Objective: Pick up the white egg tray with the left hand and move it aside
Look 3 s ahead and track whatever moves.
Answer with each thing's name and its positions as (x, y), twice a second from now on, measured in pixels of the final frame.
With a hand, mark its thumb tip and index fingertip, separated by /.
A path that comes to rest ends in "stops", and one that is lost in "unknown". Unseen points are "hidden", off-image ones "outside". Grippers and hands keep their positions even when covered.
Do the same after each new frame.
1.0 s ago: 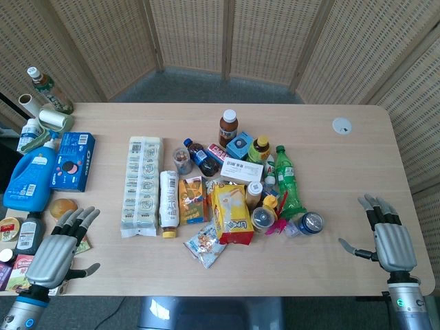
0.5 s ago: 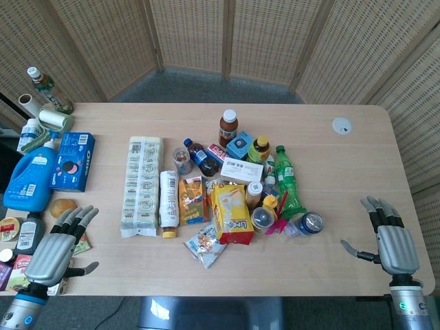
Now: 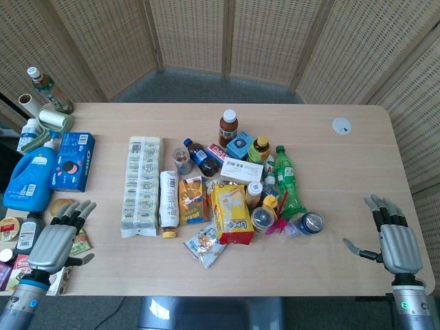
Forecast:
white wrapped egg tray: (142, 186) (142, 186) (142, 186) (145, 179) (143, 174) (121, 152) (115, 121)
left robot hand: (94, 254)/(96, 204) (102, 246)/(105, 200) (126, 236)/(135, 192) (139, 222)/(143, 186) (140, 213)/(142, 184) (124, 197)/(121, 171) (119, 180)/(112, 150)
right robot hand: (344, 239)/(365, 197) (349, 239)/(372, 199) (355, 241)/(379, 201) (360, 241)/(386, 201) (363, 241)/(390, 201) (361, 240)/(388, 200) (358, 242)/(385, 202)

